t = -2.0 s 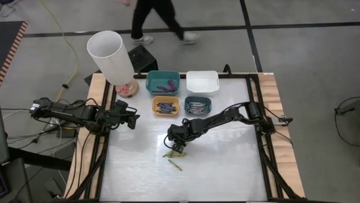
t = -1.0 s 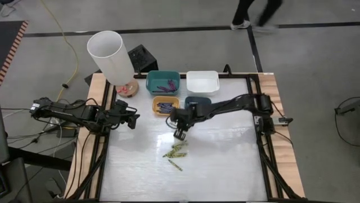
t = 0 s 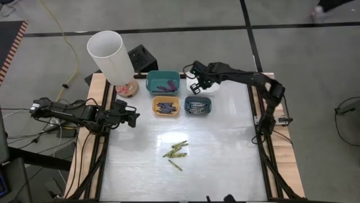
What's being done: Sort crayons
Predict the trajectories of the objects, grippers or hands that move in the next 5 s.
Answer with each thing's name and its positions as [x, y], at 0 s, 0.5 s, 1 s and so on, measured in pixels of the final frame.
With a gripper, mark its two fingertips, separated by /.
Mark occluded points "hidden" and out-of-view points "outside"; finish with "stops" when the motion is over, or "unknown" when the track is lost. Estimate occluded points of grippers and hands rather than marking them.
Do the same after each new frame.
robot's right gripper: [203, 85]/[203, 85] [203, 85]/[203, 85] [201, 84]/[203, 83] [194, 82]/[196, 80] [180, 119]/[180, 116] [177, 138]/[177, 134] [181, 142]/[180, 139] [182, 146]/[181, 143] [182, 142]/[182, 142] [180, 127]/[180, 127] [193, 89]/[193, 89]

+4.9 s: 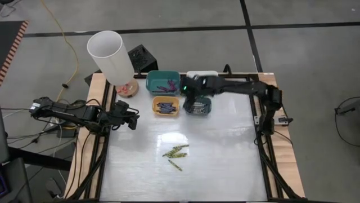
robot's right gripper: [187, 95]/[187, 95] [204, 79]/[204, 79] [206, 83]/[206, 83] [205, 83]/[206, 82] [201, 85]/[204, 82] [185, 109]/[186, 104] [181, 140]/[180, 135] [185, 149]/[184, 144] [186, 147]/[185, 144] [185, 144]/[185, 144] [183, 121]/[183, 121]

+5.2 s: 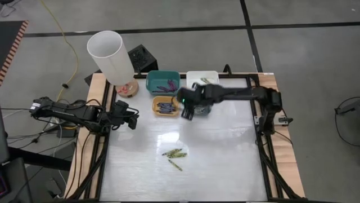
robot's right gripper: [186, 103]/[186, 103] [199, 79]/[199, 79] [202, 84]/[202, 84] [203, 84]/[203, 83] [203, 83]/[205, 81] [190, 102]/[192, 99] [178, 131]/[178, 127] [175, 144]/[174, 139] [174, 144]/[173, 139] [167, 151]/[165, 147] [166, 154]/[165, 150]

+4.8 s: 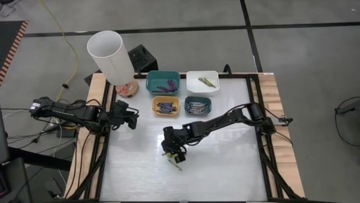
yellow-green crayon: [169, 152] [169, 152] [169, 152] hidden hidden hidden hidden [200, 80] [200, 84] [202, 84] [204, 83]
robot's right gripper: [166, 152]/[164, 148] [166, 155]/[165, 150] [168, 154]/[167, 149] [171, 149]/[171, 147] [168, 142]/[168, 142] [163, 115]/[163, 115] [187, 80]/[187, 80] [201, 80]/[201, 80] [200, 83]/[200, 83] [201, 85]/[202, 84] [197, 80]/[198, 77]

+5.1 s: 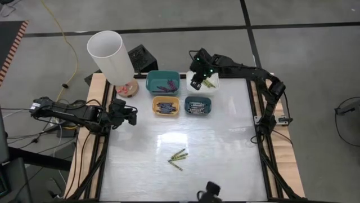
robot's right gripper: [192, 81]/[194, 78] [175, 103]/[175, 99] [175, 130]/[175, 126] [176, 147]/[176, 143] [180, 155]/[179, 151] [182, 155]/[181, 151] [181, 153]/[180, 149] [180, 151]/[180, 148] [180, 149]/[180, 149] [175, 133]/[175, 133] [185, 91]/[185, 91]

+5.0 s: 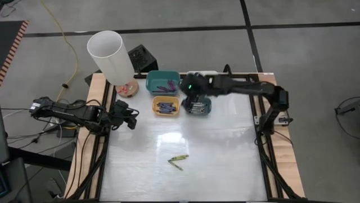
yellow-green crayon: hidden [196, 73] [197, 75] [199, 77] [198, 78] [200, 81] stops
robot's right gripper: [184, 93]/[184, 93] [198, 76]/[198, 76] [202, 70]/[202, 70] [201, 78]/[201, 78] [199, 80]/[199, 80] [203, 84]/[204, 83] [196, 82]/[197, 79] [178, 86]/[178, 82] [175, 123]/[175, 119] [181, 143]/[181, 138] [188, 149]/[188, 146]

